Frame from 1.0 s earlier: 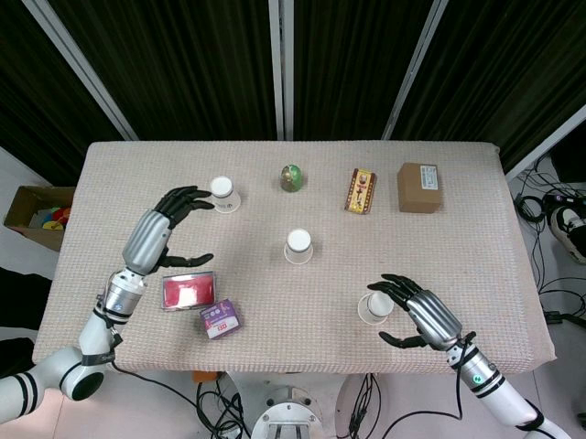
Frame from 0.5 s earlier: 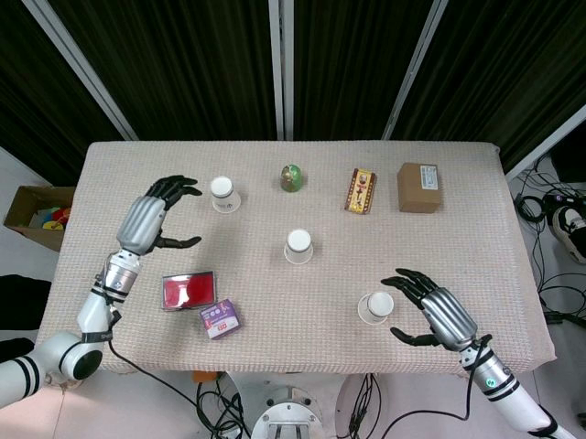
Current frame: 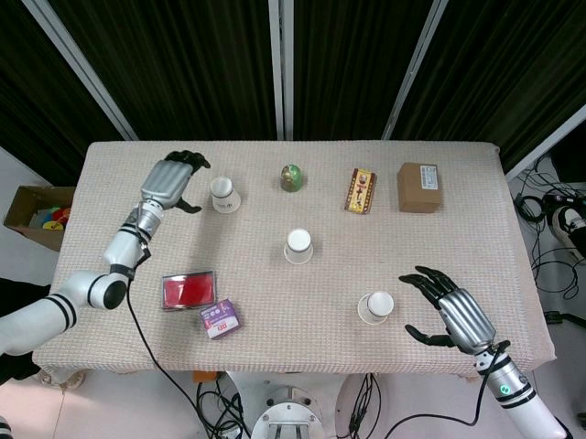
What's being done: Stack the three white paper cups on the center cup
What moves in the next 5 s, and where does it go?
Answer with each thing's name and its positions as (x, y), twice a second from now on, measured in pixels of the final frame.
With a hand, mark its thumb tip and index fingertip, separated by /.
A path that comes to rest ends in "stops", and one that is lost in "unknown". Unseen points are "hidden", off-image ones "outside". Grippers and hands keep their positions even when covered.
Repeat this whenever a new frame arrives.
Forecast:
white paper cup: (224, 195) (224, 195) (225, 193) (246, 200) (287, 224) (298, 234) (298, 236) (299, 241) stops
white paper cup: (375, 307) (375, 307) (375, 307) (375, 307) (375, 307) (375, 307) (375, 307) (375, 307) (375, 307) (374, 301) (358, 268)
left robot hand: (201, 209)/(211, 167) (217, 206)/(224, 170) (222, 201)/(231, 175) (242, 209)/(251, 182) (277, 231)/(295, 205) (289, 241)/(307, 216) (289, 241)/(307, 218) (279, 245)/(306, 206) (231, 246)/(249, 200) (197, 254)/(211, 205) (178, 262)/(188, 213)
right robot hand: (406, 326)/(398, 278) (407, 320)/(401, 273) (409, 318)/(405, 272) (412, 319)/(408, 273) (415, 322)/(411, 274) (418, 322)/(416, 275) (421, 323)/(419, 276) (414, 326)/(408, 280) (387, 324)/(370, 278) (374, 312)/(359, 285) (360, 277)/(350, 257)

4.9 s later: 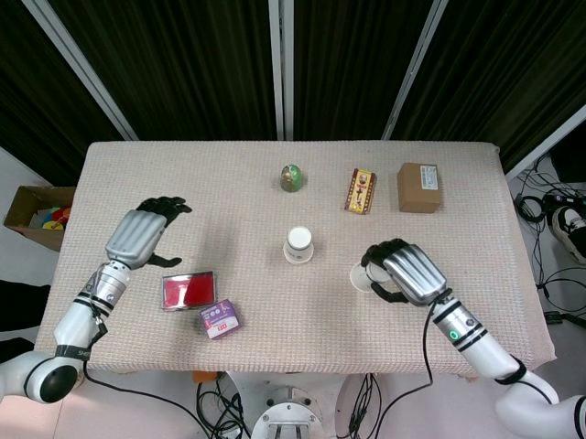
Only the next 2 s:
white paper cup: (369, 275) (312, 241) (303, 238) (298, 239) (299, 241)
left robot hand: (181, 260)/(192, 211) (166, 270)/(173, 220) (162, 273)/(168, 223) (156, 274)/(161, 224) (149, 272)/(155, 222)
right robot hand: (372, 284)/(362, 264) (313, 248)/(302, 229) (301, 245)/(290, 227) (304, 245)/(287, 218) (319, 248)/(293, 206)

